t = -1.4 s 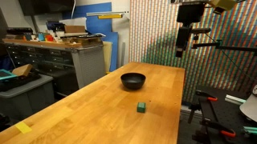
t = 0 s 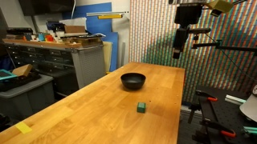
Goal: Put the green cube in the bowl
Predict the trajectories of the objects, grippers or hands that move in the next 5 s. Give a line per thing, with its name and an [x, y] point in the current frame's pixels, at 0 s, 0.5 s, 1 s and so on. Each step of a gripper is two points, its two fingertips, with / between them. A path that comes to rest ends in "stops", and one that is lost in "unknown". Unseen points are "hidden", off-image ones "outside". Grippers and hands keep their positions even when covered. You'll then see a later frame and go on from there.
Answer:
green cube: [141, 107] [141, 107] [141, 107] [141, 107] [141, 107] [141, 107] [141, 107] [140, 107] [138, 101] [135, 86] [136, 75]
gripper: [179, 51]/[176, 58] [165, 62]/[162, 70] [155, 78]/[154, 89] [148, 90]/[149, 101] [145, 96]/[146, 108] [145, 100]/[145, 112] [143, 100]/[142, 113] [141, 105]/[139, 111] [138, 101]/[137, 107] [135, 85]/[132, 90] [136, 74]/[132, 77]

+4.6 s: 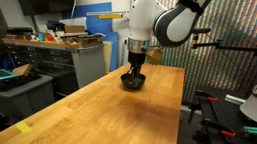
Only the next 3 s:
green cube: [135, 82] [136, 73] [137, 76] [136, 80] [136, 83] stops
gripper: [134, 82]/[131, 86] [137, 73]/[132, 76] [137, 74]/[132, 76] [138, 81]/[133, 83] [139, 76]/[129, 79] [135, 66]/[124, 69] [135, 62]/[122, 65]

